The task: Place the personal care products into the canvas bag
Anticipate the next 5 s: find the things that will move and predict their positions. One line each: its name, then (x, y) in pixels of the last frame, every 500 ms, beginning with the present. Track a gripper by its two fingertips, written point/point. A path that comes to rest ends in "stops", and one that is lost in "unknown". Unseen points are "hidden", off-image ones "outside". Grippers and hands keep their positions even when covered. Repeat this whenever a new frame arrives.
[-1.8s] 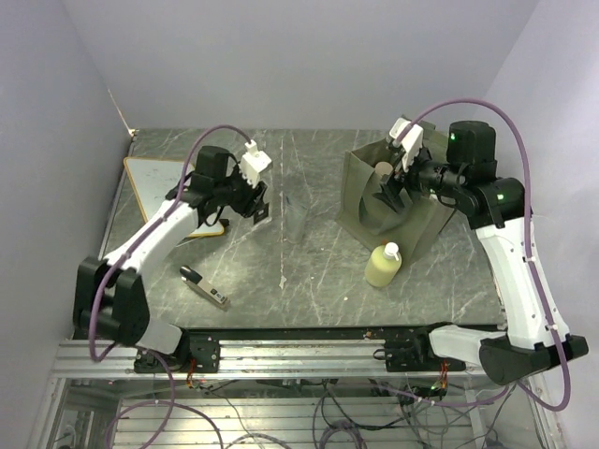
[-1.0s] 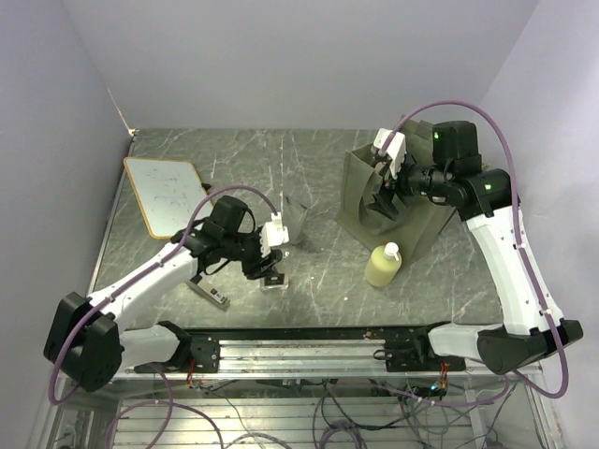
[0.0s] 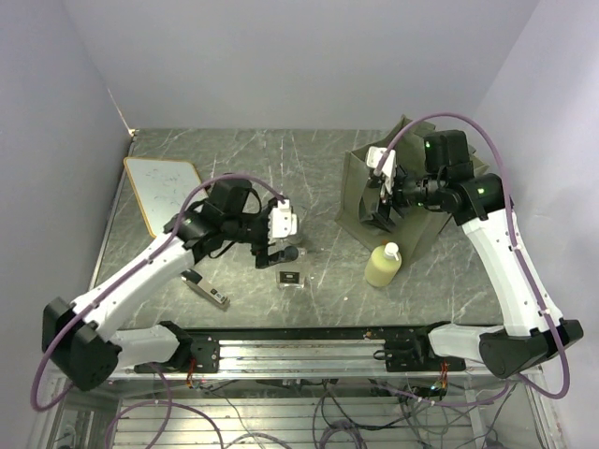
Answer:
clear square bottle with black cap: (291, 268) (291, 268) (291, 269) (290, 274) (285, 282) (269, 297) (260, 305) (260, 305) (263, 302) (269, 294) (276, 286)
left gripper: (270, 266)/(294, 250) (234, 254)/(256, 230) (215, 247)/(235, 219) (213, 249)/(233, 220) (211, 248)/(231, 219) (207, 242)/(224, 210) (200, 226)/(207, 187) (197, 221)/(201, 183) (196, 220)/(199, 183) (197, 223)/(201, 186) (198, 226)/(204, 190)
right gripper: (362, 220)/(389, 230) (334, 236)/(345, 257) (311, 249)/(317, 278) (304, 258)/(313, 288) (297, 265)/(308, 295) (289, 262)/(298, 290) (266, 281)/(275, 307) (242, 306)/(252, 328) (233, 309)/(243, 332) (244, 289)/(253, 317) (255, 269)/(263, 302)

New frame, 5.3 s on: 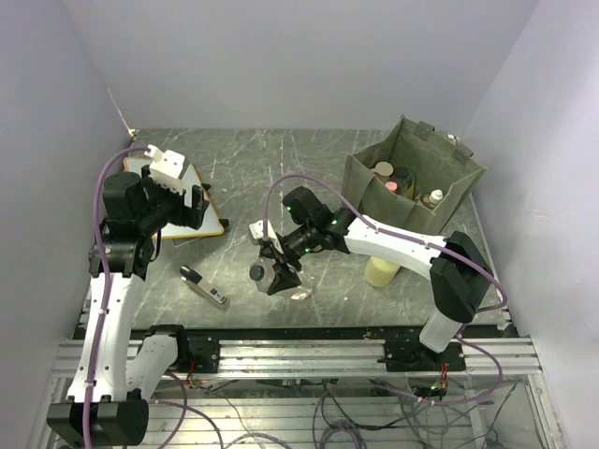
clear square bottle with black cap: (280, 281) (284, 272) (288, 259) (287, 256) (285, 254) (276, 269) (264, 289) (267, 287) (275, 285) (266, 287) (257, 294)
left gripper: (198, 227)/(205, 192) (201, 244)/(223, 222) (239, 260)/(259, 248) (244, 260)/(263, 247) (248, 260)/(266, 245) (229, 241)/(244, 218) (204, 217)/(214, 182) (205, 220)/(215, 187) (207, 226)/(220, 195) (213, 237)/(227, 209) (212, 243)/(226, 214)
right gripper: (262, 256)/(269, 293) (269, 242)/(270, 282) (276, 228)/(274, 267) (277, 224)/(275, 263) (278, 222)/(275, 260) (265, 241)/(267, 279) (248, 265)/(255, 302) (253, 263)/(261, 299) (261, 261)/(271, 296) (260, 267)/(270, 297) (255, 272)/(263, 302)

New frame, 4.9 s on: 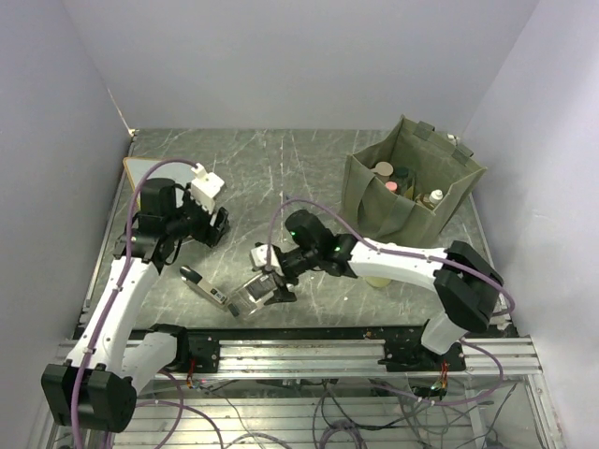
clear square bottle with black cap: (256, 294) (263, 293) (269, 282) (283, 227) (288, 205) (298, 201) (308, 196) (310, 195) (312, 195) (317, 191) (305, 187)
left gripper: (214, 245)/(228, 217) (208, 237)/(220, 208) (213, 231)/(225, 206) (238, 205)/(250, 194) (256, 192)/(268, 182) (268, 186)/(277, 177) (279, 181)/(285, 173) (284, 181)/(290, 173) (288, 182)/(295, 174) (295, 176)/(301, 170) (289, 173)/(299, 165)
right gripper: (256, 271)/(266, 303) (251, 278)/(258, 303) (257, 270)/(262, 297) (280, 212)/(275, 242) (280, 191)/(274, 219) (287, 185)/(280, 211) (294, 181)/(285, 203) (297, 181)/(288, 202) (299, 181)/(289, 202) (305, 175)/(295, 196) (328, 167)/(323, 194)

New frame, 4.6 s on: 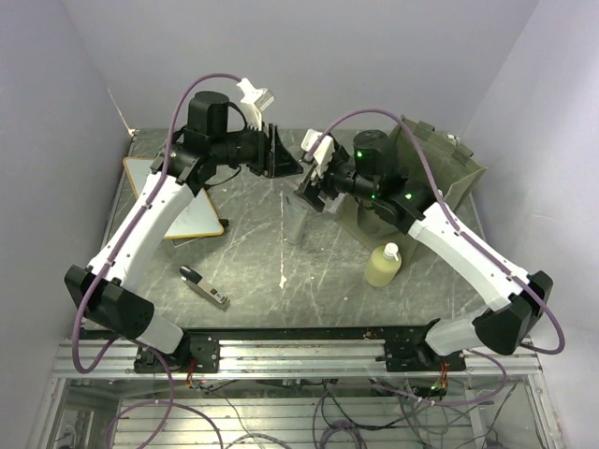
clear square bottle with black cap: (319, 189) (299, 187) (294, 209) (309, 252) (316, 262) (317, 265) (317, 265) (317, 265) (318, 265) (319, 253) (348, 205)
left gripper: (297, 174)/(303, 167) (286, 173)/(297, 165) (287, 199)/(302, 187) (303, 250)/(319, 234) (309, 263)/(324, 247) (308, 270)/(325, 250) (281, 250)/(302, 229) (242, 221)/(263, 200) (229, 216)/(250, 192) (227, 218)/(247, 191) (224, 217)/(243, 189)
right gripper: (307, 173)/(297, 194) (336, 164)/(333, 194) (354, 179)/(364, 207) (360, 211)/(384, 228) (369, 212)/(394, 227) (365, 215)/(391, 229) (349, 222)/(376, 236) (328, 237)/(344, 253) (317, 250)/(323, 266) (315, 242)/(323, 256) (348, 198)/(356, 212)

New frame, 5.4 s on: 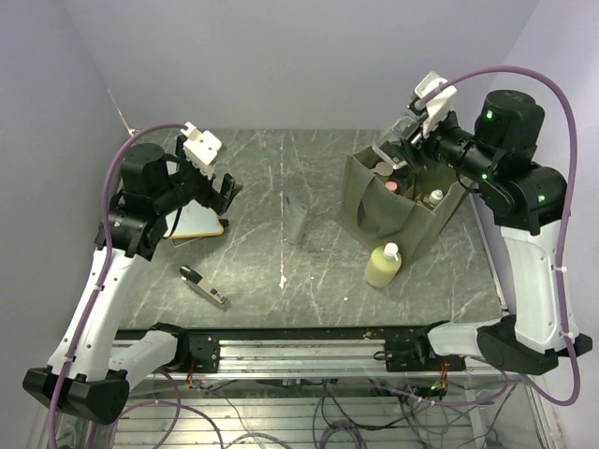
clear square bottle with black cap: (398, 143) (423, 169) (431, 184) (425, 189) (420, 192) (418, 198) hidden hidden hidden hidden hidden
left gripper: (222, 213)/(241, 185) (222, 214)/(241, 186) (223, 216)/(242, 188) (224, 219)/(244, 192) (226, 222)/(246, 195) (226, 224)/(248, 198) stops
right gripper: (401, 141)/(411, 157) (415, 155)/(428, 169) (427, 171)/(440, 184) (421, 179)/(433, 191) (416, 184)/(428, 196) (411, 189)/(423, 202) (409, 191)/(421, 203) (408, 192)/(420, 204) (408, 191)/(420, 203) (409, 186)/(424, 200) (416, 167)/(437, 184)

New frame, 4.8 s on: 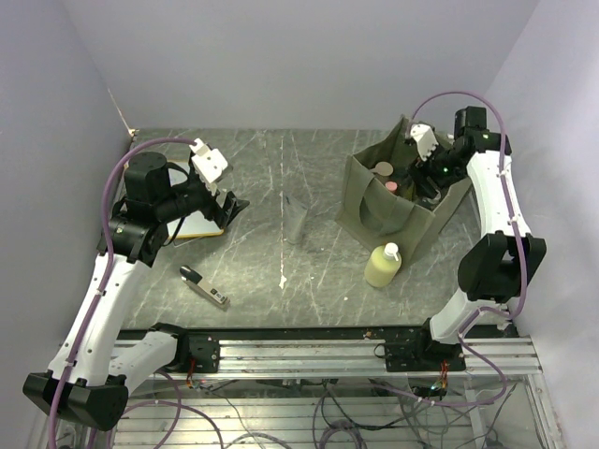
yellow pump bottle: (383, 266) (383, 266) (383, 266) (383, 266) (383, 266) (382, 266) (379, 266) (373, 265) (365, 261) (375, 219) (385, 176)
right gripper: (412, 182)/(431, 199) (416, 159)/(436, 175) (387, 180)/(407, 197) (350, 229)/(379, 245) (354, 250)/(389, 266) (365, 250)/(395, 266) (369, 251)/(389, 262) (364, 250)/(383, 260) (360, 246)/(380, 256) (381, 207)/(391, 218) (402, 167)/(403, 179)

